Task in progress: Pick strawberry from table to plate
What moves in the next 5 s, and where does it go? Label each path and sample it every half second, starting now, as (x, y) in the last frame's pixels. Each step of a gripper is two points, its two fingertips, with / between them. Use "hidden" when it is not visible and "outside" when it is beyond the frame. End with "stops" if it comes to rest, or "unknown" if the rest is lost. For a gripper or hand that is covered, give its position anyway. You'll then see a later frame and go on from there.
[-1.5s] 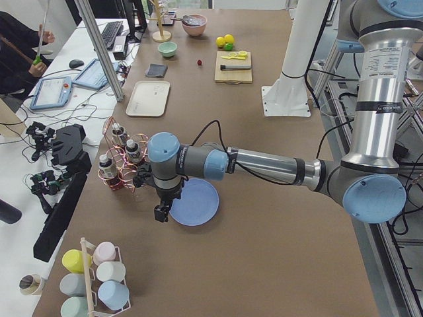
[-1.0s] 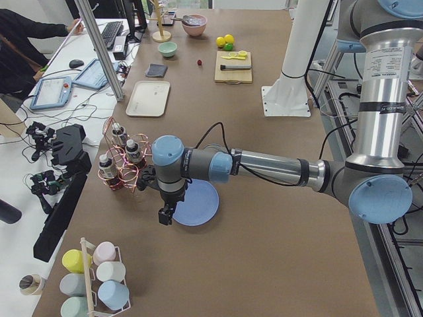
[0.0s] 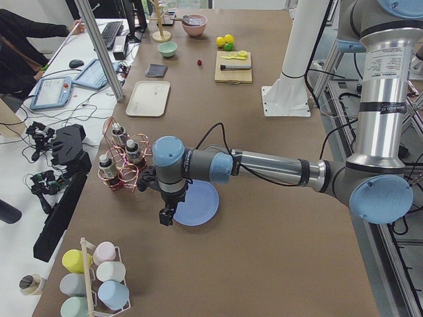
robot's left gripper: (170, 223)/(182, 202) (170, 223)/(182, 202) (170, 223)/(181, 202) (168, 220)/(181, 200) (160, 217)/(174, 199) (158, 224)/(172, 205) (163, 229)/(173, 209) (173, 228)/(182, 208) (179, 228)/(187, 209) (182, 229)/(189, 211) (185, 225)/(188, 216)
robot's right gripper: outside (210, 0)/outside outside outside outside (205, 1)/outside (199, 13)/(200, 7) (197, 19)/(199, 14) (196, 20)/(198, 15) (196, 23)/(198, 18) (198, 30)/(199, 24)

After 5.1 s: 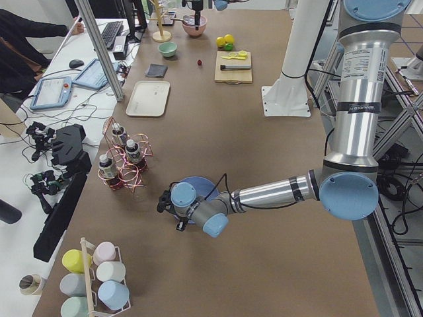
blue plate: (194, 199) (193, 178) (191, 157) (192, 134) (203, 106) (209, 99) (215, 94) stops
robot's left gripper: (185, 224)/(188, 216) (186, 218)/(187, 217) (187, 193)/(187, 192) (189, 153)/(189, 152) (203, 122)/(203, 121) (213, 105)/(213, 105) (218, 107)/(218, 106) (217, 110)/(215, 97) (216, 109)/(214, 95) (216, 108)/(213, 94) (210, 110)/(208, 95)
robot's right gripper: (198, 31)/(199, 26) (199, 36)/(200, 31) (199, 37)/(200, 32) (197, 41)/(198, 35) (192, 48)/(192, 42) (189, 57)/(191, 50) (193, 62)/(194, 56) (197, 65)/(198, 59) (198, 66)/(200, 60) (199, 66)/(200, 64) (200, 61)/(200, 59)

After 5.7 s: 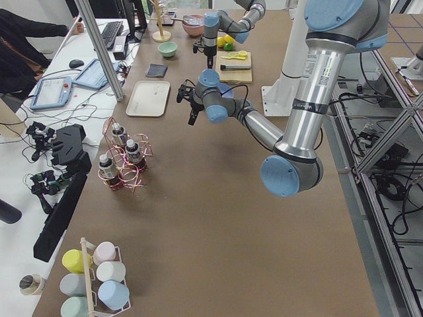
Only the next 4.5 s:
robot's left gripper: (190, 125)/(195, 111) (177, 135)/(183, 121) (177, 148)/(181, 133) (179, 165)/(185, 149) (181, 174)/(187, 158) (182, 180)/(188, 162) (182, 201)/(189, 180) (174, 221)/(184, 200) stops
robot's right gripper: (210, 76)/(210, 73) (218, 86)/(218, 84) (219, 94)/(219, 91) (219, 97)/(219, 94) (217, 99)/(218, 92) (208, 81)/(210, 74) (201, 52)/(201, 45) (203, 29)/(203, 22) (206, 14)/(206, 8) (208, 10)/(208, 5)

